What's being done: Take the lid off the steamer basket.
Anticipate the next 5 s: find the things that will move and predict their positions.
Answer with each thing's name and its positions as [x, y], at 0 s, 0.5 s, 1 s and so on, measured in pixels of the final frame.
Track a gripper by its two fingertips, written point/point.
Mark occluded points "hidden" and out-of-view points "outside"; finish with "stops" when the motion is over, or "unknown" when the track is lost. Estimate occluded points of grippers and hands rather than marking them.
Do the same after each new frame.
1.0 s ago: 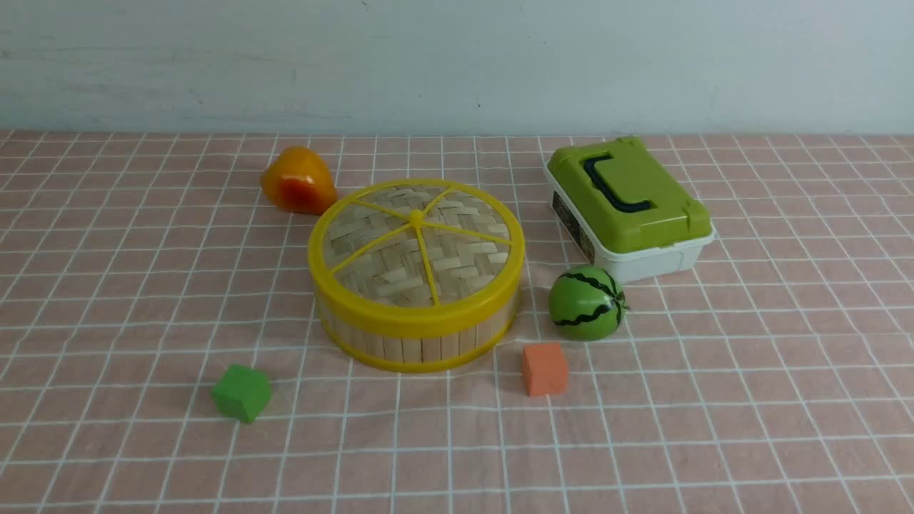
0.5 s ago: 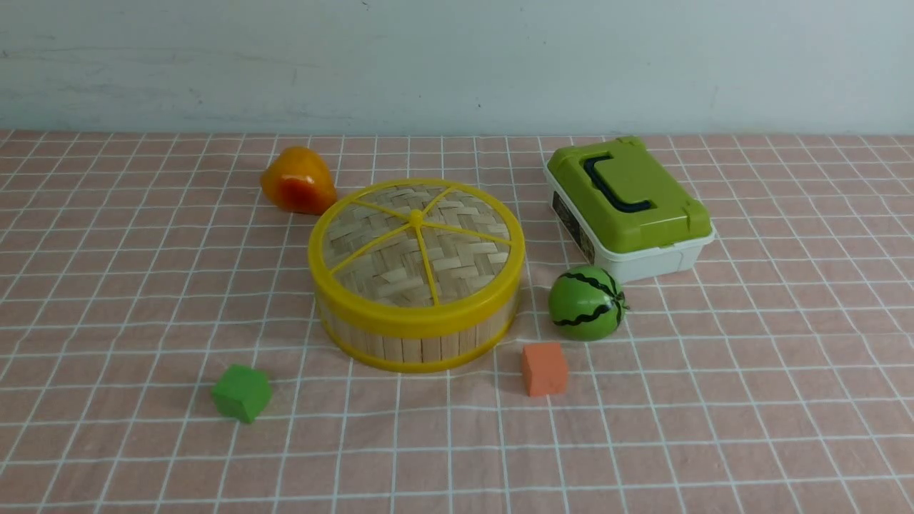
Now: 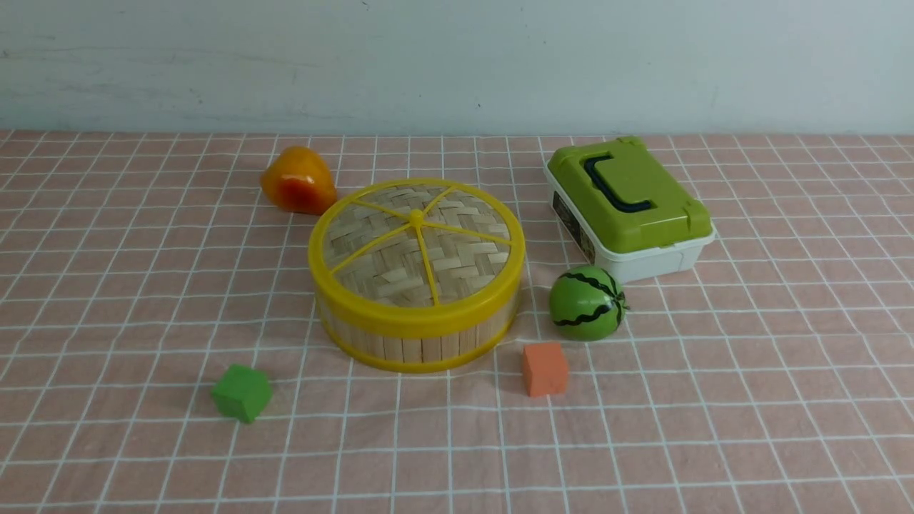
yellow-rimmed woven bamboo steamer lid: [417, 253] [417, 253] [417, 253] [417, 253] [417, 253] [417, 253] [417, 253] [417, 253] [417, 253] [416, 237] [365, 177]
robot's left gripper: outside outside outside outside [3, 180]/[3, 180] [183, 208]/[183, 208] [364, 195]/[364, 195] [403, 193]/[441, 205] [405, 202]/[436, 211] [412, 219]/[424, 222] [370, 84]/[384, 88]

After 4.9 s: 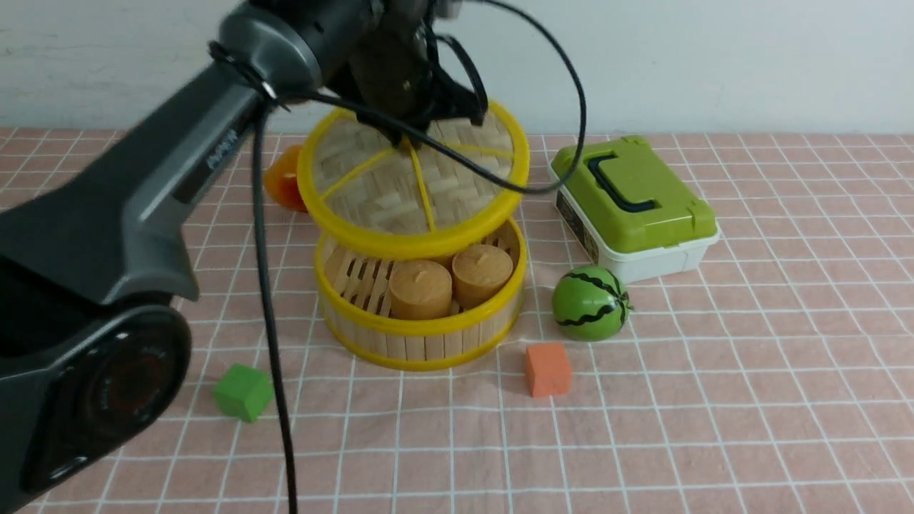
yellow-rimmed woven bamboo steamer lid: [413, 176] [173, 184] [191, 267] [199, 279] [204, 286] stops
robot's left gripper: [398, 128]/[412, 131] [158, 147]/[174, 147] [180, 232]/[193, 233] [192, 249]/[206, 250] [114, 69]/[134, 68] outside outside outside outside stops

